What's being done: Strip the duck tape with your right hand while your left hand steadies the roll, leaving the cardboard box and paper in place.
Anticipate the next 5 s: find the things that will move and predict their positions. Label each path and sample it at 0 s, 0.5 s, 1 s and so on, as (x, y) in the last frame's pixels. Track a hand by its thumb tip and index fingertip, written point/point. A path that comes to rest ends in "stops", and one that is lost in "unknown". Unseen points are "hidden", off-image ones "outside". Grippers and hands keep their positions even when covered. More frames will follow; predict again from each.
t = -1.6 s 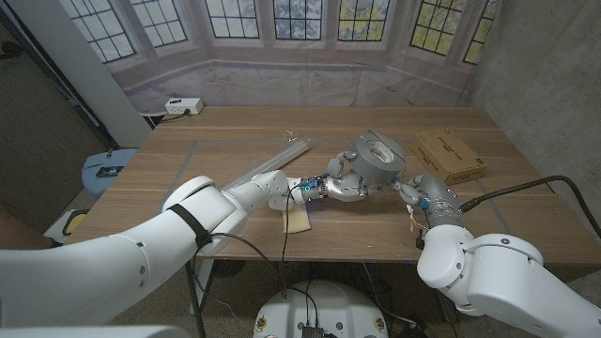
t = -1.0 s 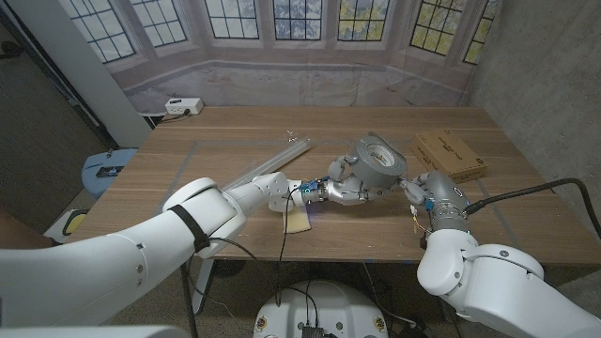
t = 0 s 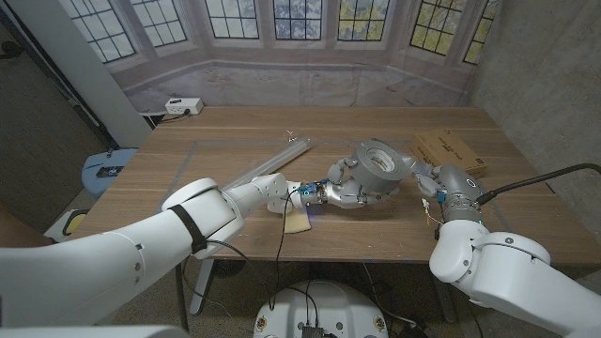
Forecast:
left robot hand: (357, 162)/(374, 155) (357, 162)/(374, 155) (357, 162)/(374, 155) (357, 163)/(374, 155) (357, 163)/(374, 157) (358, 163)/(375, 157) (359, 163)/(377, 158) (362, 160)/(381, 159) (363, 158)/(382, 157) (364, 155)/(383, 155) (365, 152)/(383, 152)
right robot hand: (416, 174)/(412, 165) (419, 175)/(417, 167) (422, 177)/(422, 169) (423, 182)/(424, 174) (413, 198)/(415, 191) (428, 191)/(432, 184) (441, 187)/(446, 180) (447, 191)/(452, 185) (449, 192)/(455, 186) stops

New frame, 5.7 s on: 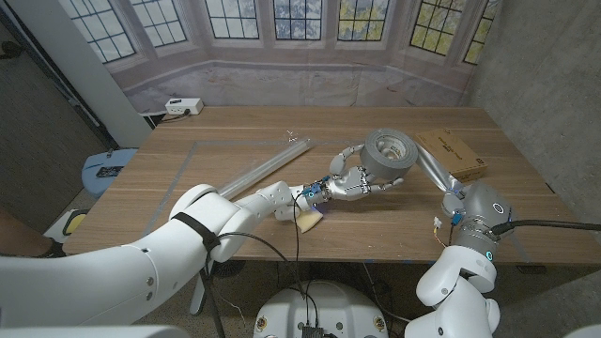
left robot hand: (364, 146)/(381, 146) (363, 142)/(379, 142) (361, 140)/(378, 140) (360, 138)/(377, 139) stops
right robot hand: (450, 192)/(456, 187) (448, 190)/(455, 185) (447, 190)/(454, 185) (447, 190)/(454, 185) (447, 191)/(453, 186) (447, 191)/(453, 187) (448, 192)/(454, 189) (450, 195)/(456, 190) (454, 197)/(461, 192) (460, 198)/(467, 193) (466, 199)/(472, 194)

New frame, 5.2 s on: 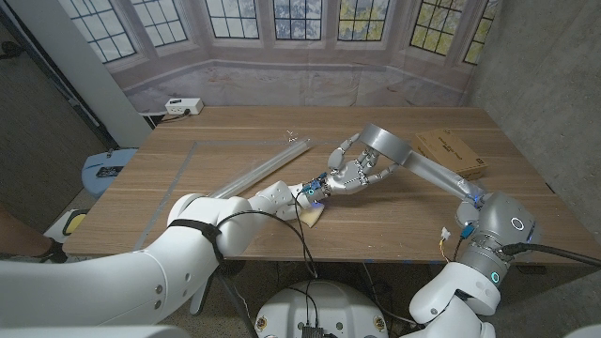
right robot hand: (469, 200)/(475, 194) (476, 202)/(483, 197) (484, 204)/(491, 199) (491, 207)/(499, 201) (497, 207)/(505, 201) (503, 207)/(511, 201) (507, 207)/(515, 201) (514, 209)/(521, 204) (529, 214)/(537, 209) (544, 218)/(553, 215) (558, 222)/(569, 224)

